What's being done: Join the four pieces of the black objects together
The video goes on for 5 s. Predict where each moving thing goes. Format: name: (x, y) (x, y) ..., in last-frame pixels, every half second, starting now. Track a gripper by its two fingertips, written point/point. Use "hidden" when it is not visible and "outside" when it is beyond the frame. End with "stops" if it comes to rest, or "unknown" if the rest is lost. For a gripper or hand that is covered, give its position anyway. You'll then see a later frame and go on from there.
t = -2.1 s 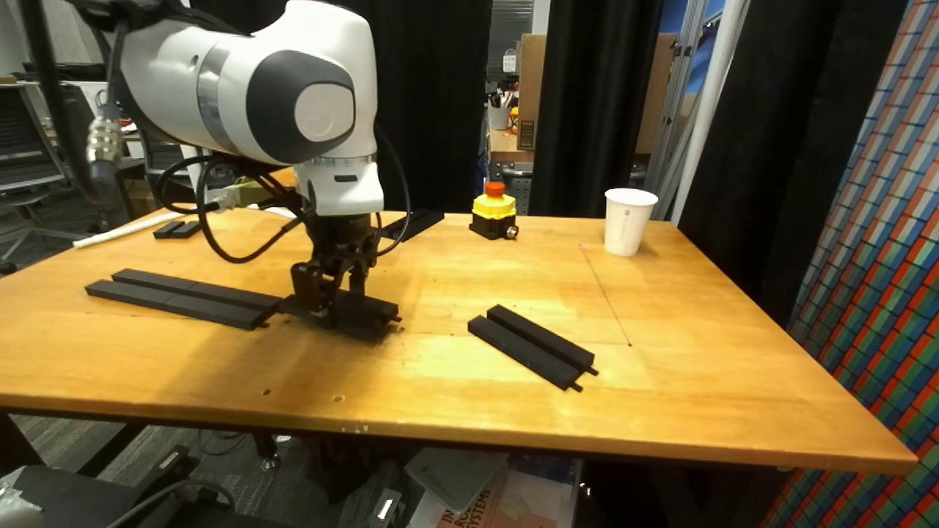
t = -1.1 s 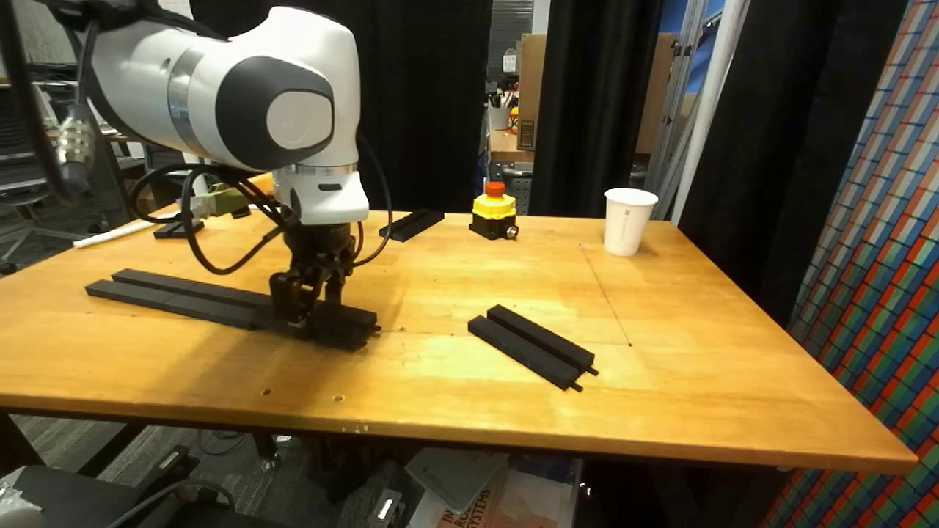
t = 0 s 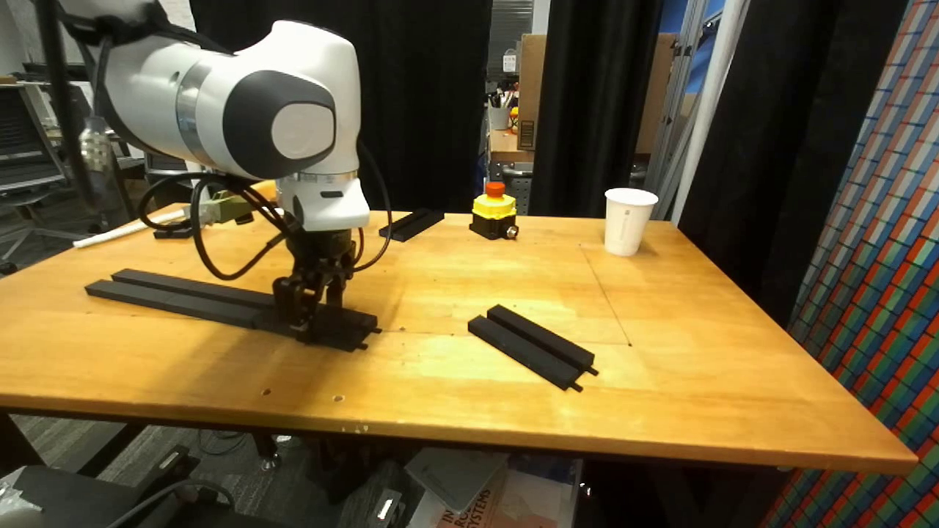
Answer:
gripper: (308, 340)/(334, 313) (310, 336)/(334, 309) (311, 332)/(332, 305) (310, 328)/(330, 301) (306, 329)/(330, 297) (300, 330)/(326, 294) (287, 310)/(315, 275) (353, 287)/(387, 252) (459, 313)/(490, 273) (498, 321)/(523, 281) (506, 340)/(527, 302)

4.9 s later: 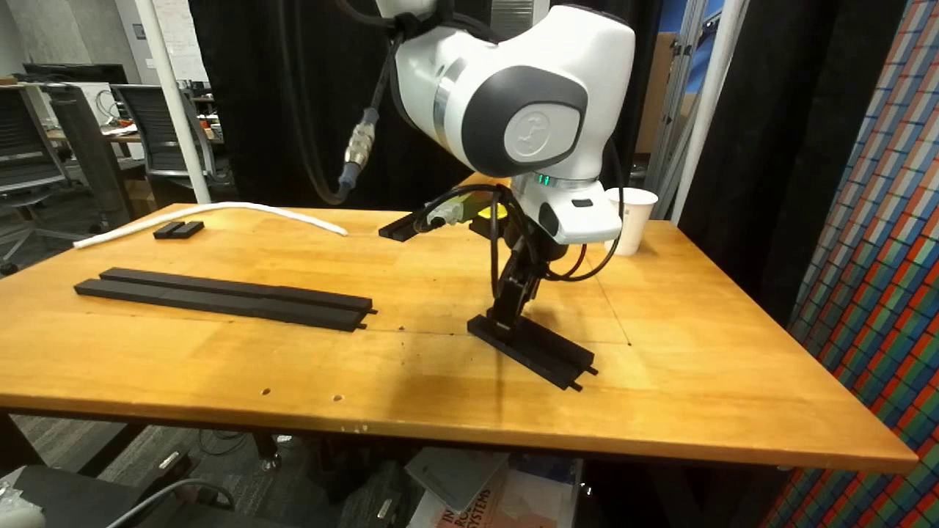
short black track piece: (531, 346) (527, 346) (522, 346) (522, 346) (524, 347) (535, 349) (556, 355) (573, 360) stops
gripper: (507, 337)/(528, 299) (500, 346)/(521, 309) (498, 336)/(518, 300) (477, 334)/(501, 301) (473, 343)/(501, 312) (480, 345)/(511, 315) (498, 348)/(532, 317) (513, 353)/(548, 321) (525, 355)/(560, 321) (534, 360)/(570, 326) (536, 365)/(570, 333)

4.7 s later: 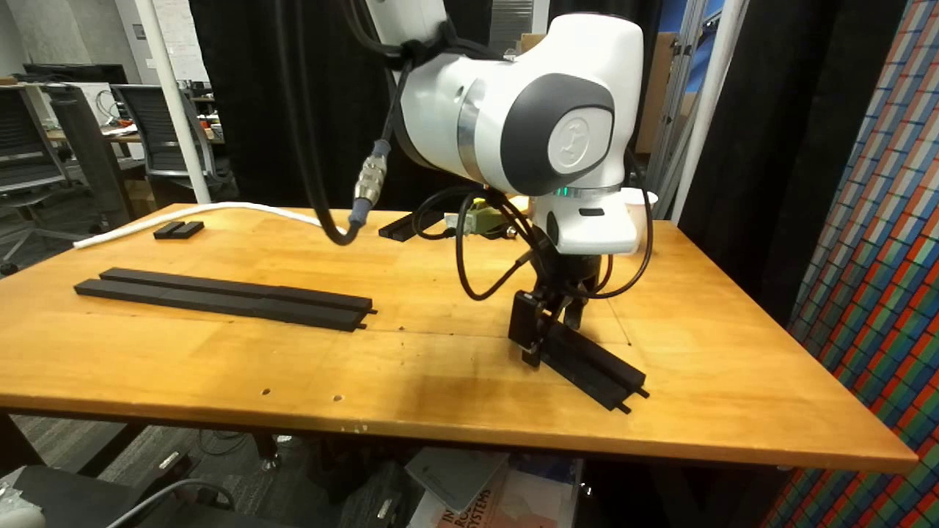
short black track piece: (582, 362) (575, 361) (541, 339) (480, 315) (445, 311) (427, 319) (419, 326) (421, 326) (416, 326) (412, 327) (406, 327)
gripper: (535, 363)/(571, 329) (540, 363)/(566, 337) (520, 348)/(539, 320) (457, 324)/(470, 296) (422, 323)/(435, 296) (405, 332)/(420, 304) (393, 339)/(410, 311) (401, 336)/(418, 308) (387, 337)/(406, 310) (385, 337)/(404, 311) (379, 337)/(399, 311)

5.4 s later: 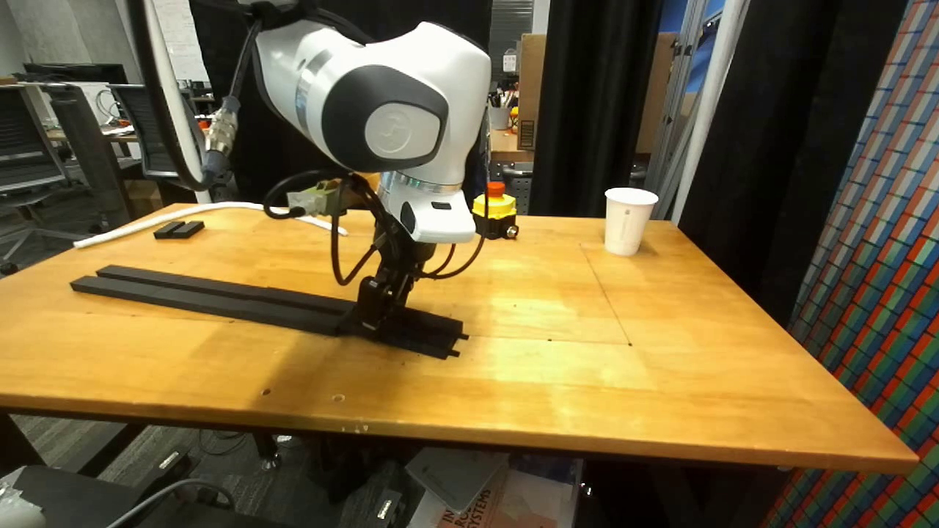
long black track section: (167, 290) (167, 290) (164, 289) (159, 289) (157, 289) (152, 289) (144, 291) (136, 292) (131, 292) (125, 292) (123, 292)
short black track piece: (298, 309) (298, 309) (293, 309) (288, 309) (285, 309) (280, 309) (272, 311) (264, 313) (259, 315) (253, 313) (251, 312)
short black track piece: (401, 329) (401, 329) (395, 327) (390, 325) (386, 324) (381, 325) (372, 327) (364, 330) (359, 331) (351, 331) (347, 331)
gripper: (374, 339)/(396, 313) (373, 341)/(395, 316) (370, 341)/(391, 315) (365, 339)/(384, 313) (361, 338)/(380, 312) (354, 338)/(375, 311) (346, 339)/(368, 311) (335, 343)/(357, 316) (329, 345)/(352, 318) (321, 344)/(347, 319) (317, 343)/(346, 318)

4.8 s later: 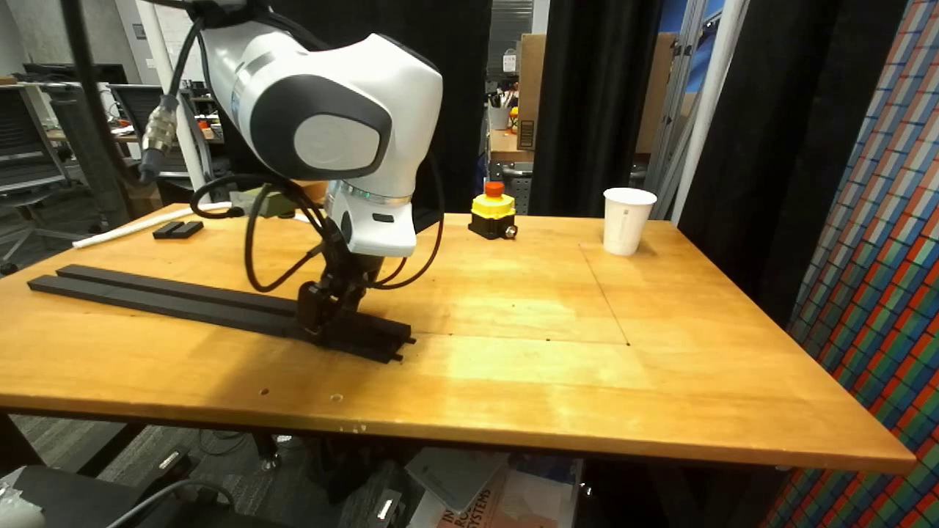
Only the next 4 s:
gripper: (317, 343)/(346, 318) (317, 343)/(346, 318) (316, 342)/(343, 316) (315, 342)/(339, 315) (315, 343)/(339, 315) (338, 334)/(357, 295) (347, 284)/(341, 248) (314, 195)/(281, 169) (248, 136)/(168, 118)

